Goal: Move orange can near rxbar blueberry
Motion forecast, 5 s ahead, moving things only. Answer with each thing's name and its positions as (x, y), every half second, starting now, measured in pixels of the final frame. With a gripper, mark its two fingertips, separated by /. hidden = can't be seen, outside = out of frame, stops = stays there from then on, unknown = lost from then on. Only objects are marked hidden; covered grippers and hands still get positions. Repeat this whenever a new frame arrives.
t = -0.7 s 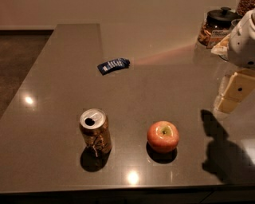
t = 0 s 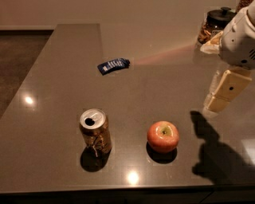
orange soda can: (96, 133) (96, 133) (96, 133) (96, 133) (96, 133) (95, 133) (96, 114) (98, 89) (107, 73) (117, 64) (125, 64)
robot gripper: (208, 114)/(202, 49) (171, 128)/(163, 60) (133, 142)/(124, 71) (102, 158)/(96, 88) (84, 161)/(81, 100) (78, 145)/(77, 112) (79, 120)/(80, 94) (83, 88)/(85, 70) (93, 69)/(96, 55) (103, 59)/(108, 47) (113, 59)/(117, 47)

